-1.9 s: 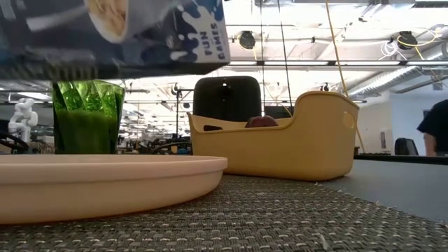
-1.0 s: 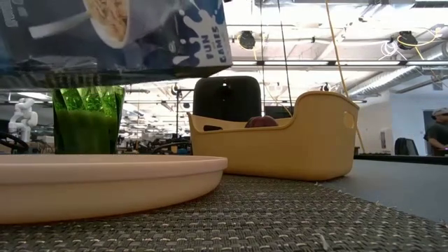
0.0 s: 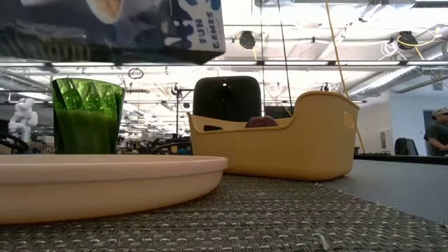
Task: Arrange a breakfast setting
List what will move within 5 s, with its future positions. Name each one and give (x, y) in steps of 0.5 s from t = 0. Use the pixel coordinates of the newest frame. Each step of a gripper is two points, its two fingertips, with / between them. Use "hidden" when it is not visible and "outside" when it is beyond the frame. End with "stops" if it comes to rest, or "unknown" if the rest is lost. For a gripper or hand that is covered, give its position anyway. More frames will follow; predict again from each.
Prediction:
blue Frosted Flakes cereal box: (99, 14) (101, 19) (103, 25) (105, 24) (106, 20) (116, 12) (128, 5) (141, 2) (154, 0) (178, 0) hidden

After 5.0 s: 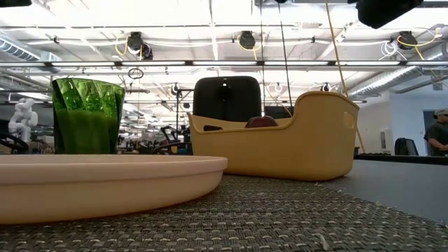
blue Frosted Flakes cereal box: hidden (221, 0) (227, 0) (236, 0) (241, 0) (240, 0) (221, 0) (204, 0) stops
robot's left gripper: outside outside (79, 3)/outside outside outside outside outside outside outside outside outside

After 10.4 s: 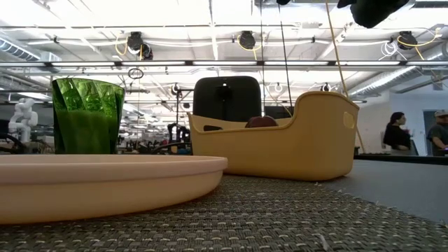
blue Frosted Flakes cereal box: hidden hidden (181, 0) (163, 8) (133, 22) (130, 69) (122, 95) (120, 105) stops
robot's left gripper: outside outside outside outside (109, 21)/(119, 20) (107, 71)/(119, 71) (100, 103)/(111, 105) (98, 113)/(109, 114) (98, 114)/(109, 114) (94, 115)/(114, 116) (92, 114)/(116, 116)

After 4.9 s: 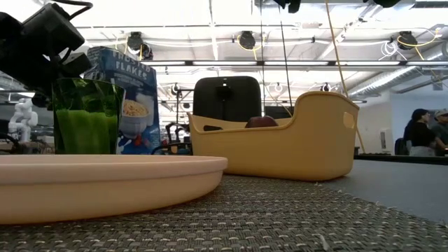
robot's left gripper: (92, 115)/(116, 116) (95, 108)/(118, 110) (103, 94)/(126, 94) (109, 78)/(132, 77) (113, 66)/(135, 63) (114, 59)/(137, 54) (119, 46)/(141, 40) (122, 36)/(144, 29) (128, 36)/(148, 27) (151, 22)/(168, 1) (180, 14)/outside
robot's right gripper: outside outside outside outside outside outside outside outside outside outside/(257, 4) outside/(274, 7)

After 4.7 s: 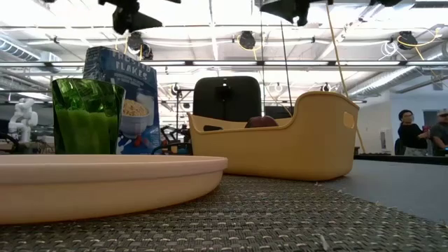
robot's left gripper: (163, 22)/outside (194, 18)/outside (208, 46)/(235, 31) (207, 77)/(234, 65) (213, 84)/(231, 76) (216, 85)/(229, 79) (219, 84)/(226, 80) (219, 83)/(226, 80) (219, 83)/(225, 80) (221, 82)/(223, 81) (216, 53)/(217, 52)
robot's right gripper: outside/(261, 9) outside/(283, 9) outside/(286, 12) stops

